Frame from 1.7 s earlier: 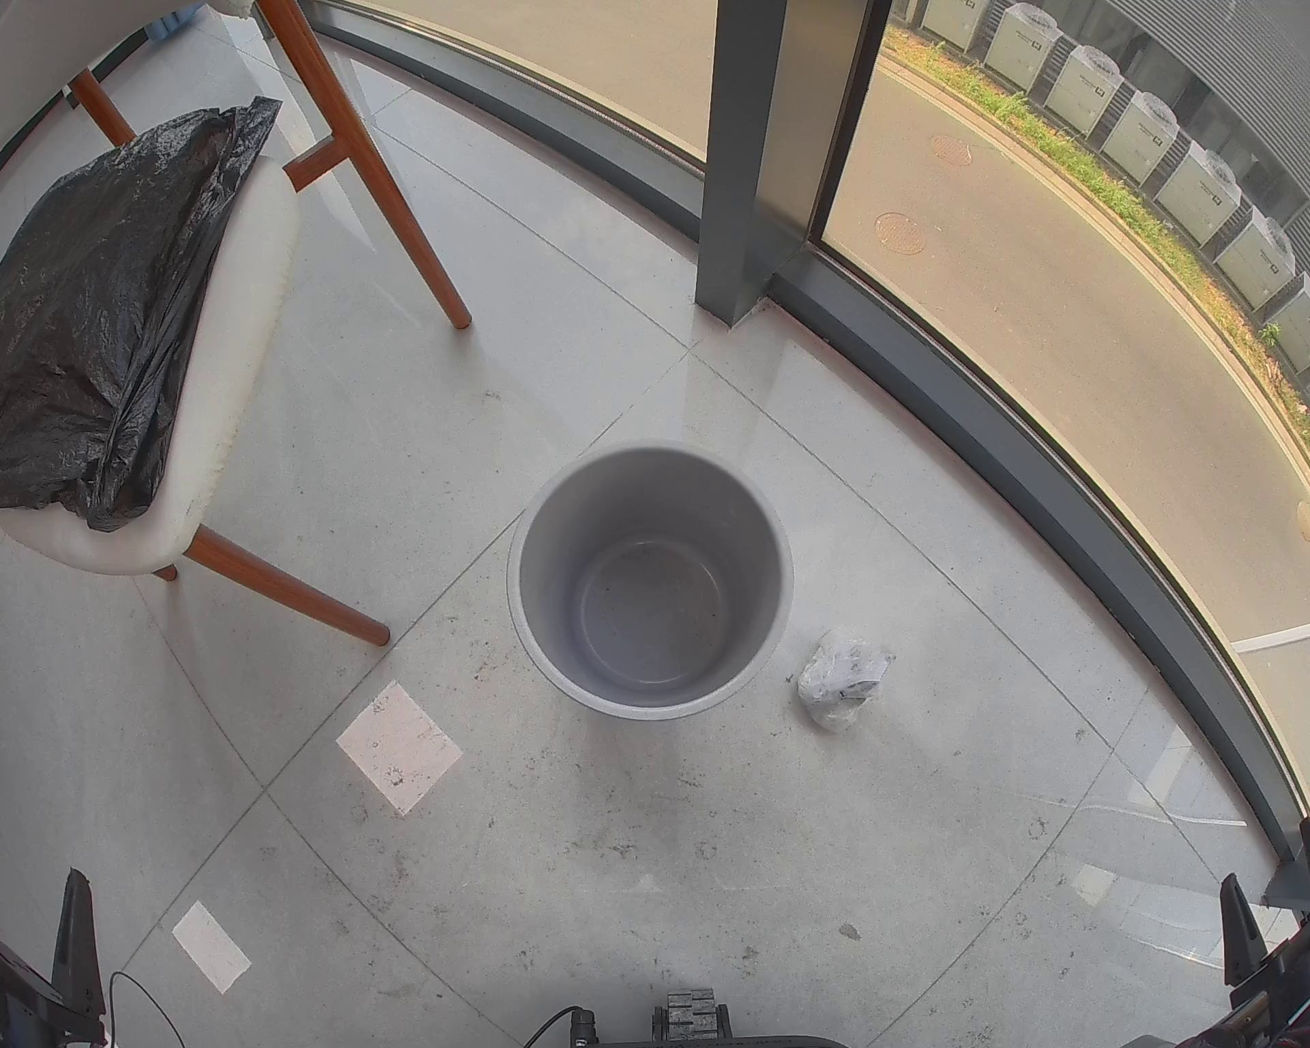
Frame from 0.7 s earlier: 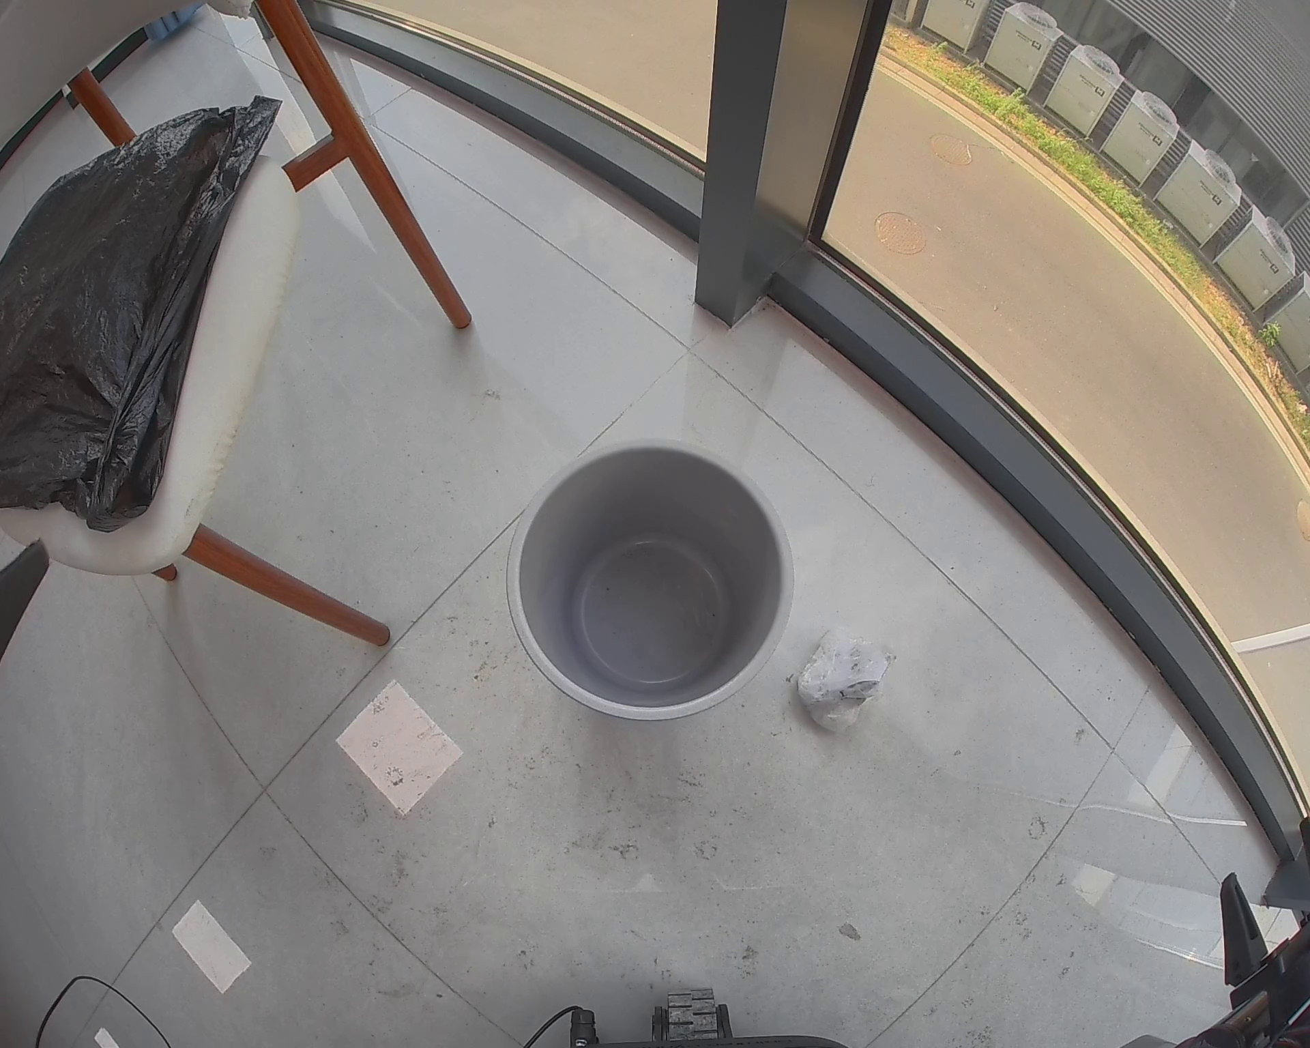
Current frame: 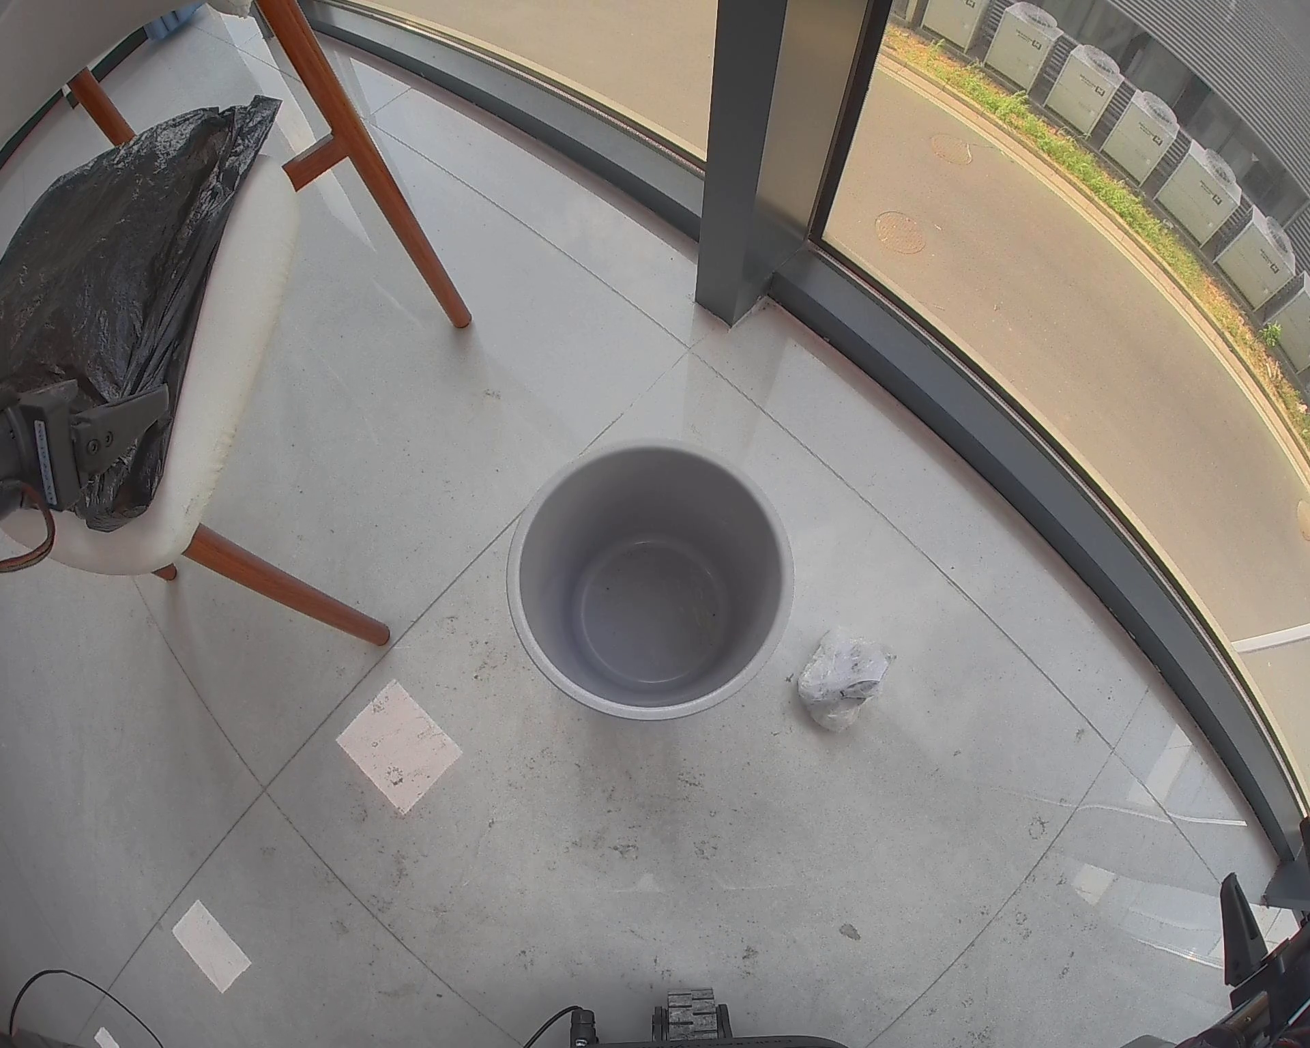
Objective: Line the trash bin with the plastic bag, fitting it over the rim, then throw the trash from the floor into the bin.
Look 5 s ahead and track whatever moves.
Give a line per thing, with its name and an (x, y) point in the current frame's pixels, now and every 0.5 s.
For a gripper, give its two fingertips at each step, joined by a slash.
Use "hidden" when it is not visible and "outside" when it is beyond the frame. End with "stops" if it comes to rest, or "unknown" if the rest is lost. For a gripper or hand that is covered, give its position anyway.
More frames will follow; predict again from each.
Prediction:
black plastic bag: (117, 311) (117, 311) (117, 315) (113, 324) (111, 333) (116, 347) (117, 350) (117, 350) (117, 350) (113, 347) (106, 323)
robot's left gripper: (78, 387)/(164, 395) (114, 351)/(199, 363) (130, 365)/(213, 375) (161, 403)/(172, 404) (107, 369)/(113, 366) (56, 380)/(58, 376) (32, 393)/(84, 389) (110, 395)/(185, 397) (120, 395)/(200, 434) (150, 420)/(167, 429) (126, 434)/(133, 437)

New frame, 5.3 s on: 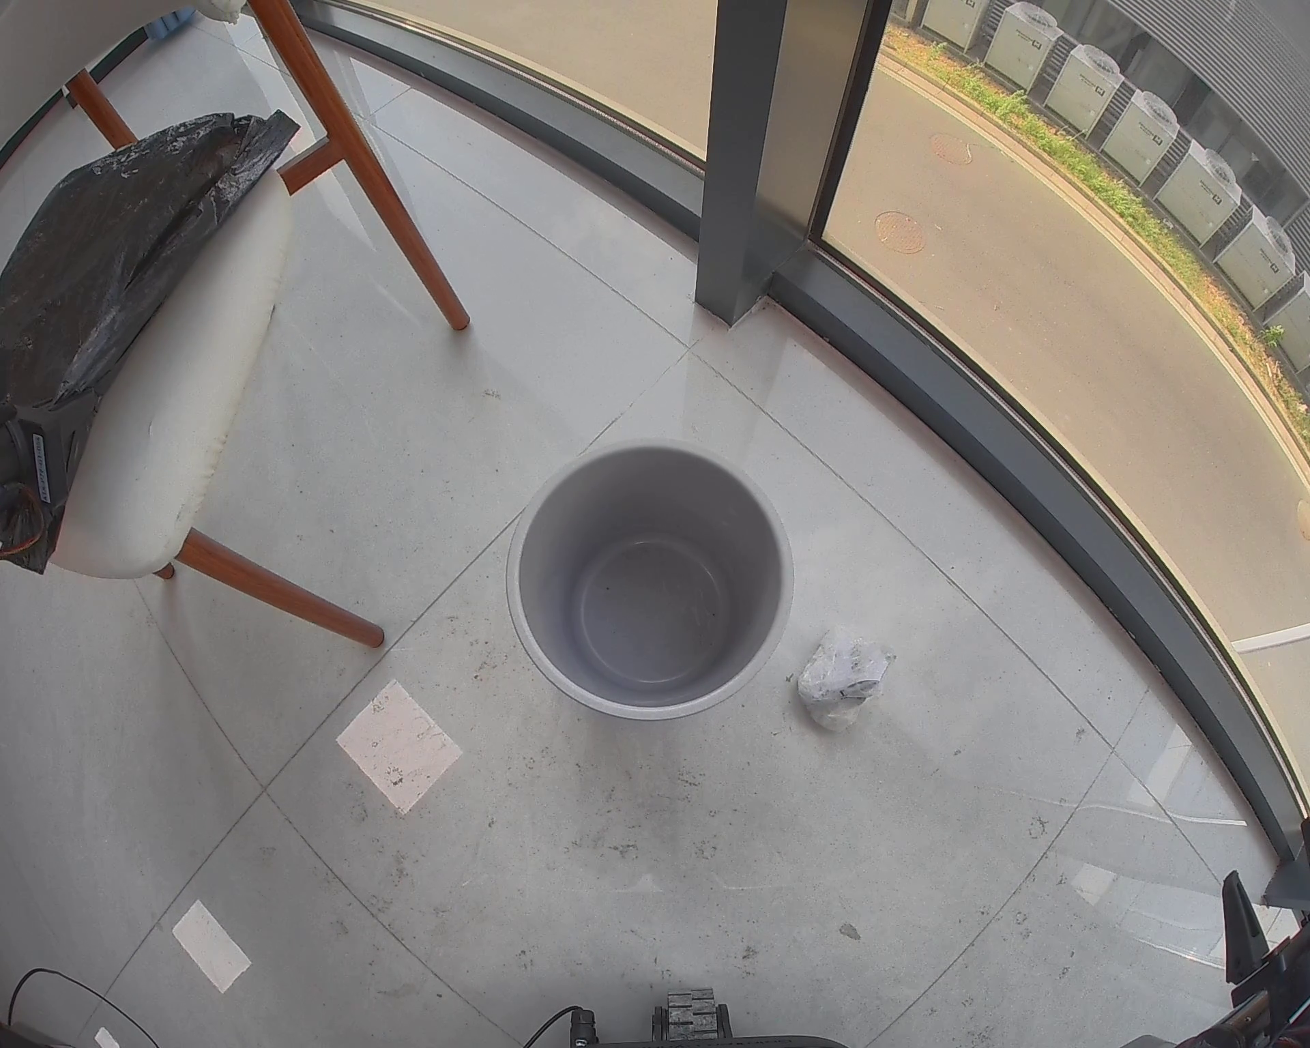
black plastic bag: (98, 293) (98, 289) (119, 385) (139, 482) (205, 550) (265, 603) (291, 618) (436, 589) (579, 630) (645, 655) (700, 602)
robot's left gripper: (82, 398)/(88, 399) (68, 385)/(73, 384) (74, 402)/(75, 400) (23, 347)/(18, 341) outside outside (71, 512)/(45, 506) (399, 427)/(383, 420) (667, 494)/(659, 488) (742, 521)/(738, 518) (794, 409)/(793, 407)

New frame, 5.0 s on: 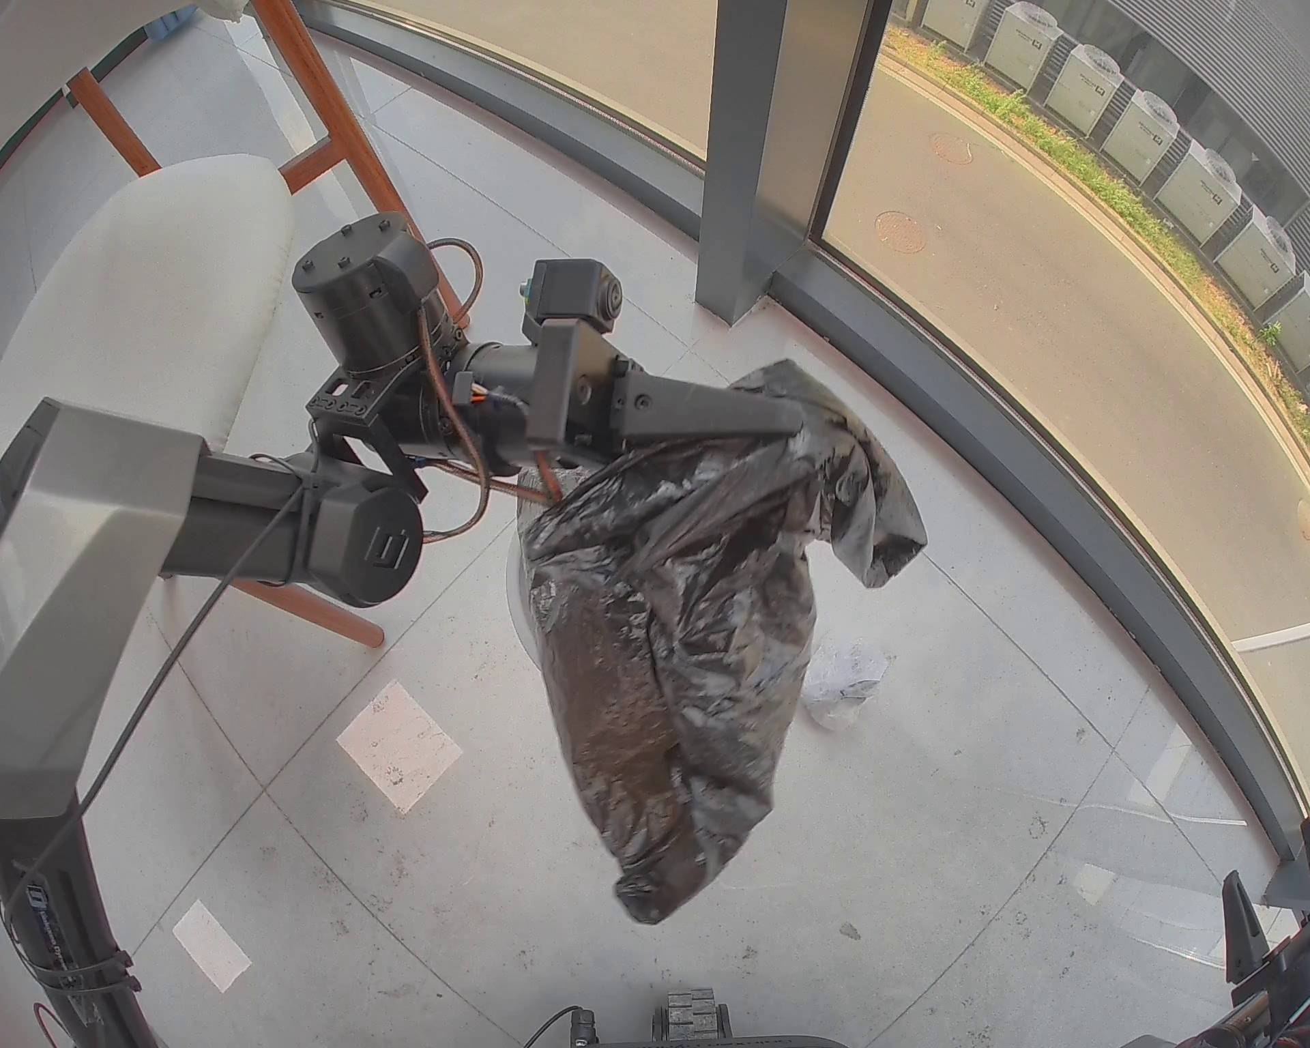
black plastic bag: (700, 602) (770, 491) (806, 579) (725, 575) (647, 564) (567, 547) (575, 501) (598, 536) (602, 543) stops
robot's left gripper: (794, 409)/(793, 407) (776, 224)/(773, 218) (889, 382)/(890, 377) (761, 384)/(763, 382) (564, 413)/(569, 413) (465, 364)/(471, 365) (439, 305)/(446, 306) (484, 352)/(492, 353) (488, 371)/(496, 373) (489, 377)/(497, 378) (487, 385)/(495, 386)
robot's right gripper: (1233, 875)/(1303, 828) (1233, 875)/(1303, 828) (1233, 875)/(1303, 828) (1233, 875)/(1303, 828) (1233, 875)/(1304, 828) (1235, 872)/(1306, 828) (1234, 874)/(1307, 825) (1265, 838)/outside (1214, 699)/(1206, 684) (822, 727)/(835, 724) (663, 708)/(667, 708)

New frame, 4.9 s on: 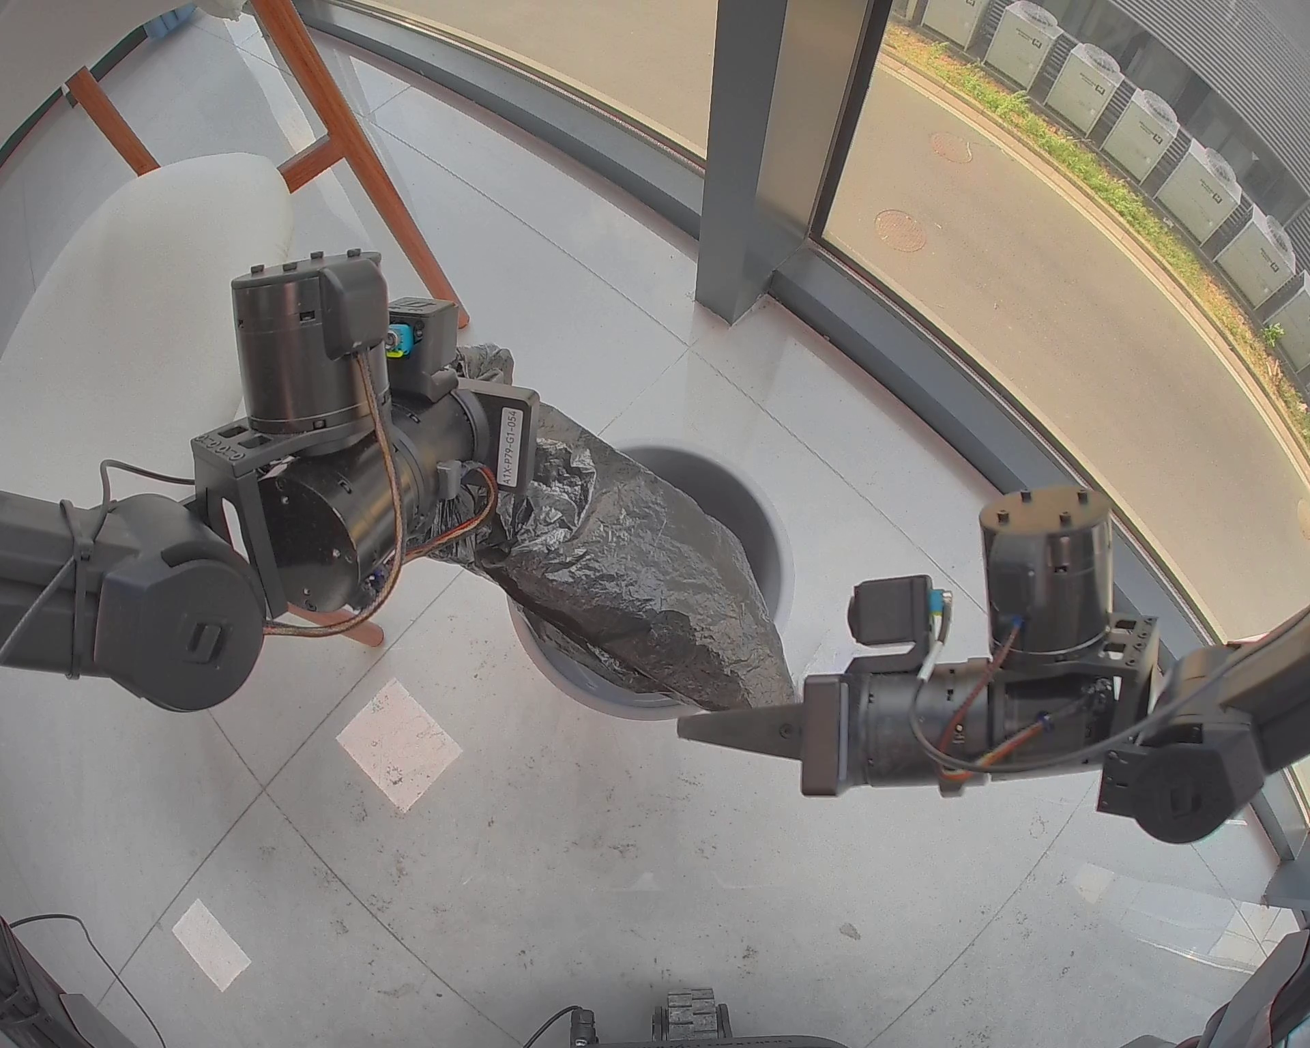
black plastic bag: (606, 551) (600, 549) (582, 526) (570, 496) (580, 486) (612, 502) (644, 519) (638, 562) (621, 613) (606, 651) (599, 657)
robot's left gripper: (487, 384)/(495, 385) (486, 386)/(494, 387) (473, 380)/(481, 382) (474, 391)/(482, 393) (485, 377)/(493, 379) (529, 399)/(536, 403) (706, 559)/(709, 567) (665, 813)/(667, 820) (545, 846)/(550, 853) (540, 739)/(548, 745) (499, 745)/(507, 750)
robot's right gripper: (683, 734)/(686, 733) (590, 628)/(594, 628) (514, 540)/(518, 540) (515, 503)/(518, 502) (554, 460)/(558, 459) (680, 572)/(684, 570) (843, 431)/(846, 431) (851, 444)/(854, 444) (831, 543)/(834, 543) (784, 645)/(788, 645) (678, 768)/(769, 753)

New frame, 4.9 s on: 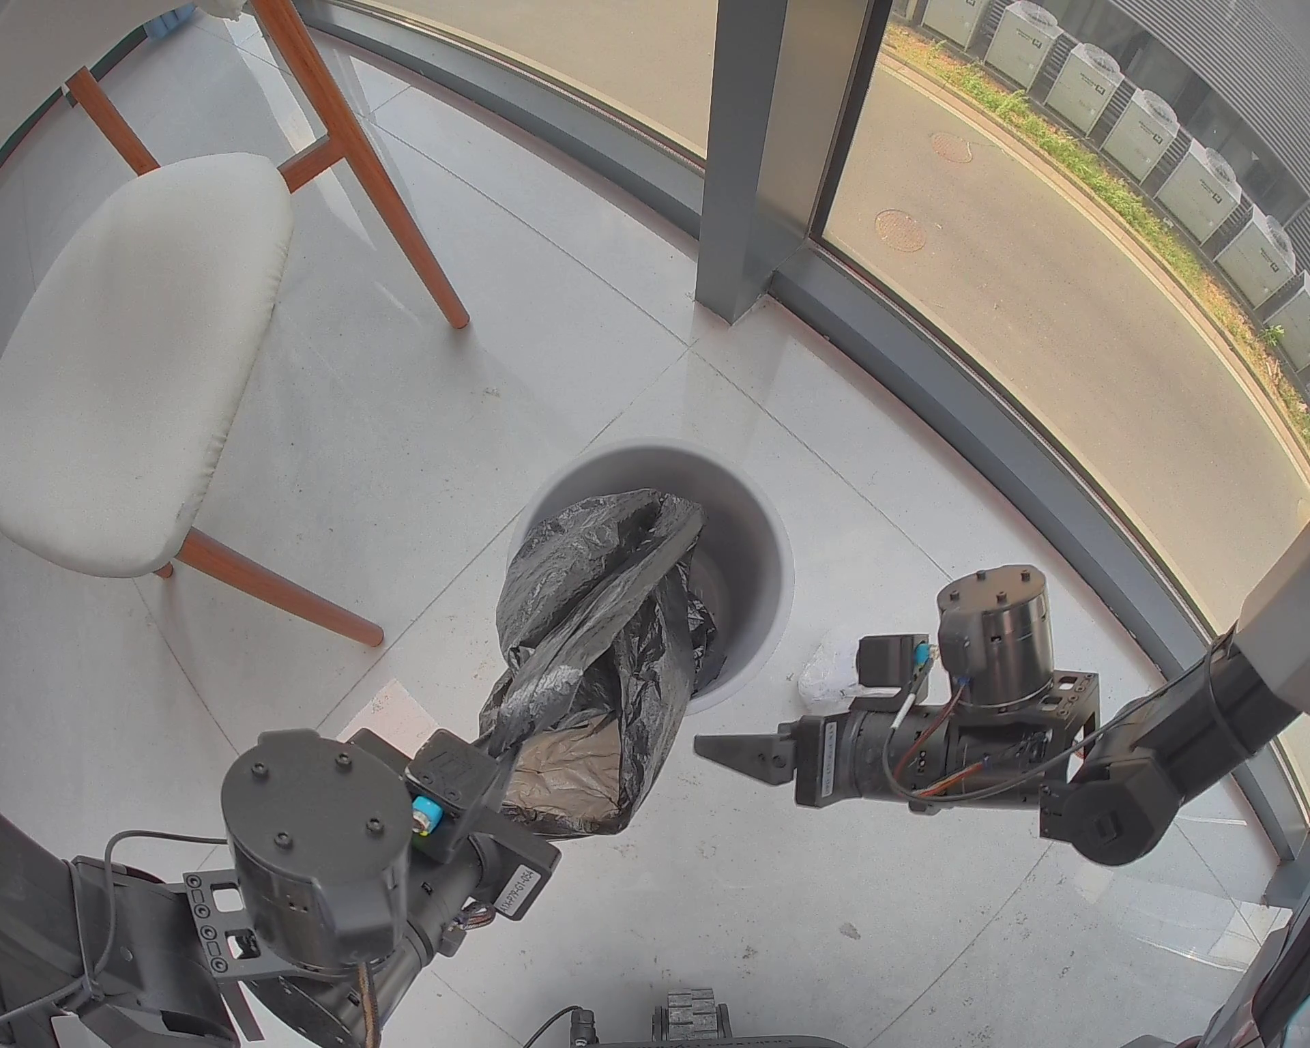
black plastic bag: (600, 657) (596, 659) (590, 649) (601, 565) (637, 524) (648, 559) (636, 603) (624, 647) (622, 655) (620, 662) (618, 665)
robot's left gripper: (504, 742)/(512, 747) (494, 744)/(502, 749) (481, 733)/(490, 738) (421, 649)/(430, 653) (424, 626)/(433, 629) (478, 690)/(486, 693) (476, 724)/(484, 727) (446, 762)/(453, 765) (442, 755)/(449, 759) (475, 782)/(482, 786) (475, 783)/(482, 788)
robot's right gripper: (700, 748)/(782, 736) (595, 769)/(694, 759) (635, 720)/(646, 720) (735, 544)/(739, 544) (814, 480)/(818, 481) (820, 582)/(824, 582) (787, 621)/(832, 620) (800, 630)/(882, 627) (776, 569)/(859, 577) (695, 626)/(789, 586) (688, 654)/(750, 621)

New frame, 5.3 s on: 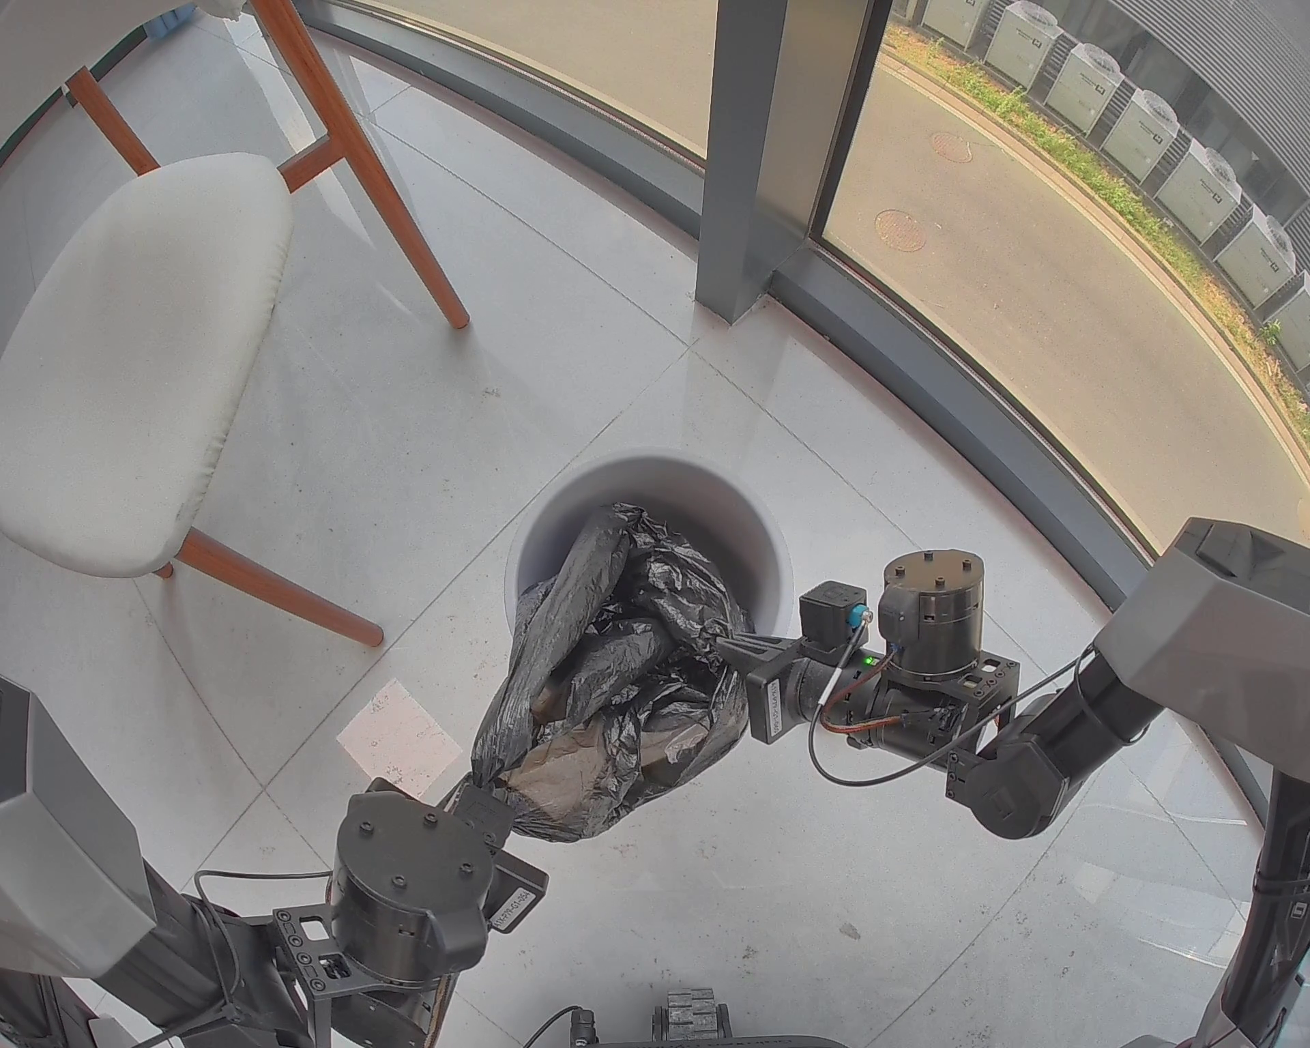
black plastic bag: (612, 671) (608, 661) (616, 646) (631, 610) (631, 610) (631, 610) (631, 610) (631, 610) (631, 610) (626, 606) (622, 601)
robot's left gripper: (474, 783)/(482, 788) (463, 781)/(470, 785) (475, 684)/(483, 688) (475, 750)/(484, 754) (438, 714)/(446, 718) (421, 718)/(429, 721) (445, 607)/(481, 591) (464, 608)/(572, 553) (509, 619)/(616, 570) (553, 608)/(648, 565) (592, 607)/(597, 606)
robot's right gripper: (721, 647)/(726, 645) (714, 555)/(719, 554) (778, 423)/(783, 422) (686, 565)/(781, 535) (639, 594)/(740, 568) (734, 523)/(828, 516) (851, 464)/(937, 475) (876, 466)/(960, 478) (876, 466)/(960, 478) (878, 463)/(962, 475) (890, 474)/(973, 485)

